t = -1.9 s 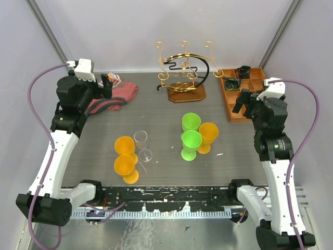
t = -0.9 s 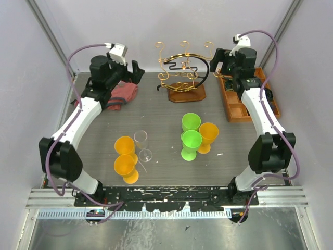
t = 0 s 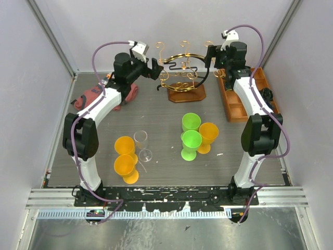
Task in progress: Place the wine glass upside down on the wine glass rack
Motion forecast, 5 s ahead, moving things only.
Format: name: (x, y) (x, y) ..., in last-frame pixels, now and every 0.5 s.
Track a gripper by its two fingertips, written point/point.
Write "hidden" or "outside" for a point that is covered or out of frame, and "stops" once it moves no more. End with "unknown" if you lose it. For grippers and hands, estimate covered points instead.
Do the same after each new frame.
gold wire wine glass rack: (186, 77) (186, 77) (186, 78) (186, 79) (183, 83) (176, 87) (170, 92) (164, 97) stops
robot's left gripper: (148, 59)/(162, 66) (146, 66)/(160, 73) (148, 66)/(162, 74) (153, 69)/(167, 78) (160, 80)/(173, 92) (164, 89)/(176, 101) (162, 96)/(175, 109) (152, 96)/(166, 111) (144, 83)/(161, 96) (124, 71)/(143, 79) (128, 77)/(144, 87)
robot's right gripper: (205, 59)/(223, 57) (204, 63)/(221, 61) (203, 63)/(219, 60) (203, 65)/(219, 61) (198, 68)/(213, 62) (186, 72)/(200, 64) (182, 78)/(195, 68) (174, 84)/(186, 73) (181, 77)/(196, 66) (191, 74)/(209, 66) (188, 74)/(206, 67)

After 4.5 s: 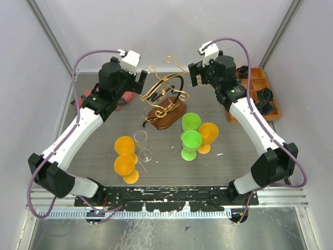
orange plastic wine glass: (208, 137) (208, 137) (208, 137) (208, 137) (208, 137) (208, 137) (208, 137) (208, 137) (208, 137) (216, 112) (227, 78)
robot's left gripper: (124, 71)/(143, 79) (128, 77)/(144, 87) (133, 78)/(149, 89) (141, 78)/(156, 89) (146, 81)/(161, 92) (141, 79)/(157, 89) (132, 69)/(151, 78) (131, 82)/(150, 89) (131, 84)/(150, 90) (131, 79)/(150, 84) (135, 73)/(152, 69)
robot's right gripper: (191, 74)/(209, 65) (188, 74)/(206, 67) (186, 72)/(203, 65) (185, 65)/(201, 58) (189, 63)/(206, 55) (198, 72)/(217, 64) (210, 108)/(231, 105) (212, 124)/(230, 123) (210, 129)/(224, 128) (226, 119)/(226, 119) (244, 77)/(244, 77)

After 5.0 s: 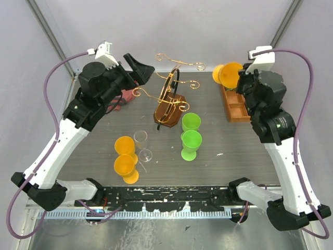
orange plastic wine glass: (228, 75) (202, 66) (189, 62) (172, 68) (164, 73) (161, 78) (160, 77) (151, 63) (124, 57) (126, 63) (135, 70)
robot's left gripper: (138, 73)/(153, 68) (153, 75)/(160, 63) (153, 75)/(156, 61) (155, 74)/(156, 59) (155, 74)/(155, 60) (157, 74)/(157, 64) (156, 69)/(156, 65) (149, 50)/(149, 49) (122, 40)/(122, 40) (126, 51)/(126, 51) (139, 59)/(139, 59)
robot's right gripper: (242, 72)/(242, 72) (217, 59)/(217, 59) (208, 59)/(208, 59) (186, 65)/(186, 65) (178, 69)/(178, 69) (175, 76)/(175, 76) (174, 76)/(174, 76) (171, 86)/(181, 78) (189, 91)/(204, 82) (195, 101)/(210, 92) (196, 108)/(210, 99)

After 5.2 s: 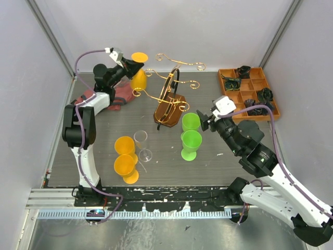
orange plastic wine glass: (139, 72) (145, 72) (152, 72) (157, 72) (159, 70) (162, 71) (163, 73) (163, 74) (163, 74) (162, 70) (157, 70)
robot's left gripper: (142, 62)/(142, 62) (146, 63)/(147, 63) (156, 63)/(156, 64) (160, 63)/(160, 63) (164, 61)/(164, 61) (164, 62)/(164, 62) (166, 64)/(166, 64) (167, 65)/(167, 65) (165, 64)/(165, 65) (165, 61)/(165, 61) (157, 60)/(157, 60)
robot's right gripper: (198, 110)/(212, 101) (205, 112)/(220, 103) (206, 110)/(222, 102) (209, 110)/(226, 102) (210, 110)/(227, 102) (208, 110)/(225, 102) (208, 110)/(225, 102) (207, 110)/(224, 103) stops

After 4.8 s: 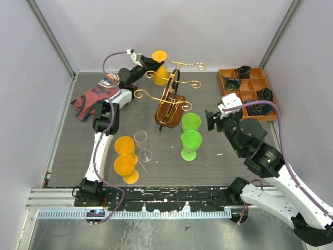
orange plastic wine glass: (161, 69) (153, 72) stops
green plastic wine glass: (191, 145) (191, 145) (191, 145) (191, 145) (191, 145) (191, 145) (191, 145) (191, 145) (196, 147) (225, 127) (235, 97)
robot's left gripper: (161, 59)/(162, 59) (151, 61)/(152, 61) (156, 64)/(156, 64) (147, 68)/(154, 73) (125, 69)/(134, 72) (113, 58)/(127, 60) (109, 93)/(124, 95) (108, 101)/(123, 104) (110, 102)/(125, 104) (114, 99)/(129, 102) (119, 88)/(134, 85)
robot's right gripper: (205, 110)/(222, 102) (205, 109)/(222, 101) (209, 109)/(226, 102) (207, 109)/(228, 101) (209, 108)/(231, 102) (208, 124)/(228, 121) (204, 124)/(225, 123) (196, 137)/(214, 135) (205, 143)/(207, 142) (236, 127)/(236, 127) (256, 99)/(256, 99)

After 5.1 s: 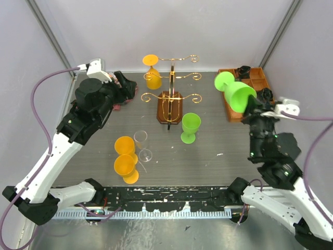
green plastic wine glass: (236, 93) (195, 87) (163, 88) (152, 88) (148, 86) (148, 85) (146, 83) (130, 78) (111, 73) (127, 90) (136, 92)
robot's left gripper: (120, 85)/(135, 82) (127, 73)/(134, 61) (142, 78)/(142, 65) (142, 78)/(141, 67) (143, 82)/(143, 72) (145, 75)/(145, 74) (145, 72)/(145, 72) (121, 62)/(122, 62) (109, 59)/(110, 59) (126, 79)/(127, 79) (139, 82)/(140, 82)
robot's right gripper: (249, 94)/(249, 94) (202, 77)/(202, 77) (175, 83)/(175, 83) (166, 84)/(166, 84) (161, 84)/(161, 84) (160, 84)/(160, 84) (157, 89)/(163, 86) (168, 96)/(179, 89) (195, 98)/(208, 93) (206, 103)/(220, 99) (211, 105)/(225, 101)

